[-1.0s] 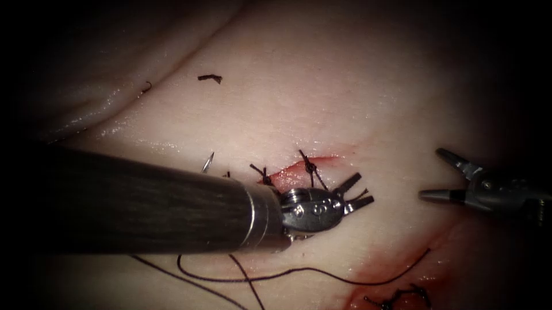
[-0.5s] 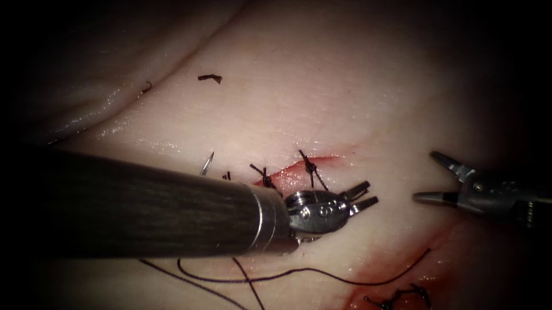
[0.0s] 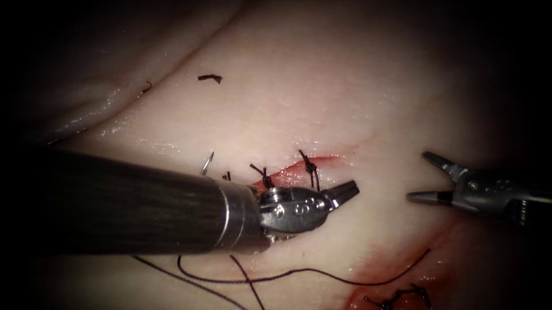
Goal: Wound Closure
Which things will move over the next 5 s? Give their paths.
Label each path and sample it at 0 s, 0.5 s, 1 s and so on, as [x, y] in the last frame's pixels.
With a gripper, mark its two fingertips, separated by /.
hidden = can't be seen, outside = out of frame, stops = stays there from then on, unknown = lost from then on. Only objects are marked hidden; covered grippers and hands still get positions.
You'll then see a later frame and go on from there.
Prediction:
short black suture piece: [332, 195] [306, 177] [299, 173] [299, 173] [303, 178] [306, 184] [309, 190] [307, 193] [306, 195] hidden hidden
left gripper: [354, 183]/[358, 190] [322, 172]/[325, 181] [315, 175]/[317, 183] [311, 176]/[312, 185] [319, 184]/[320, 193] [325, 189]/[326, 199] [330, 194]/[331, 202] [329, 195]/[329, 204] [304, 165]/[304, 174] [262, 108]/[264, 118] [248, 104]/[251, 119]
right gripper: [423, 154]/[407, 197] [394, 138]/[380, 184] [350, 151]/[339, 198] [319, 150]/[308, 199] [298, 149]/[290, 199] [284, 147]/[280, 198] [275, 145]/[276, 197] [278, 152]/[279, 201] [311, 142]/[304, 192] [358, 120]/[340, 172] [357, 119]/[339, 171]

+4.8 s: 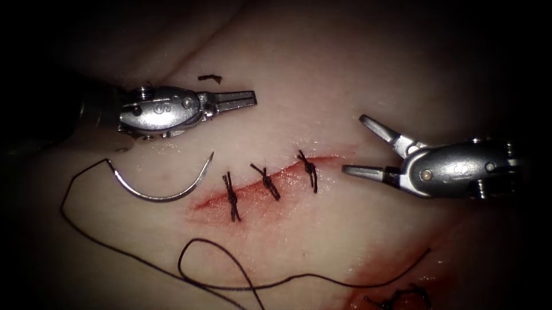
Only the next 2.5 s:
left gripper: [254, 94]/[256, 102] [239, 118]/[244, 144] [194, 113]/[201, 151] [155, 105]/[163, 152] [173, 119]/[178, 169] [191, 133]/[193, 185]
right gripper: [361, 117]/[342, 170] [351, 121]/[333, 172] [346, 124]/[328, 175] [346, 127]/[327, 178] [358, 131]/[342, 184] [370, 135]/[356, 189]

